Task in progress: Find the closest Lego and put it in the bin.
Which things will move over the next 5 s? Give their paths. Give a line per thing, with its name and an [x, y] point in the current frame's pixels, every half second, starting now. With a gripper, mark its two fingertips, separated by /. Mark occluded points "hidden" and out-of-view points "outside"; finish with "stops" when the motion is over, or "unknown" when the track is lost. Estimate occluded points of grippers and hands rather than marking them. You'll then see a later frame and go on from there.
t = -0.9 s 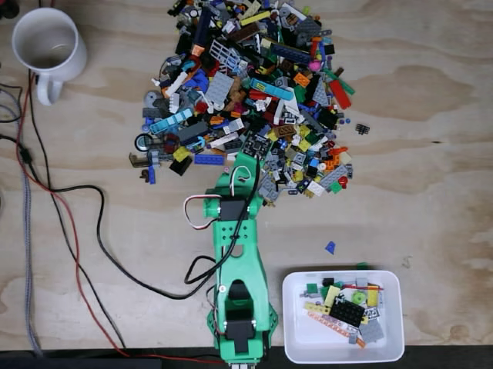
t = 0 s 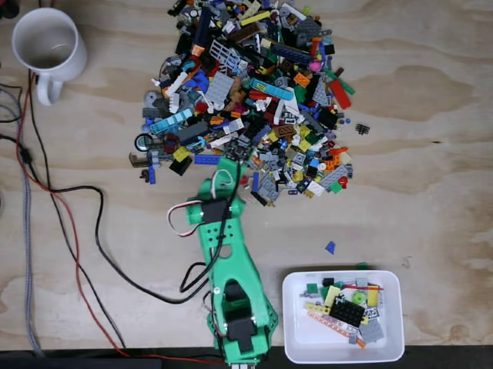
gripper: [222, 200]/[219, 204] [167, 197]/[162, 206] [155, 183]/[149, 195] [153, 184]/[148, 195] [151, 183]/[150, 187] [153, 180]/[152, 182] [221, 167]/[219, 169] [333, 245]/[331, 245] [356, 302]/[349, 301] [359, 248]/[337, 249] [350, 300]/[339, 299]

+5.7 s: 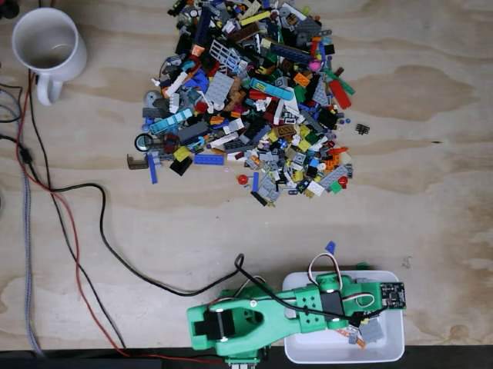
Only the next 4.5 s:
white plastic bin: [344, 317] [341, 307] [339, 297] [338, 291] [339, 292] [344, 297] [347, 303] [350, 308] stops
small green Lego piece: [362, 268] hidden hidden hidden hidden hidden hidden hidden hidden [364, 254]
gripper: [331, 295]/[314, 295] [329, 280]/[308, 280] [334, 269]/[303, 268] [330, 258]/[314, 259] [323, 256]/[308, 257] [323, 254]/[322, 255] [323, 265]/[322, 265] [324, 269]/[318, 269] [339, 237]/[325, 242] [250, 192]/[246, 199]

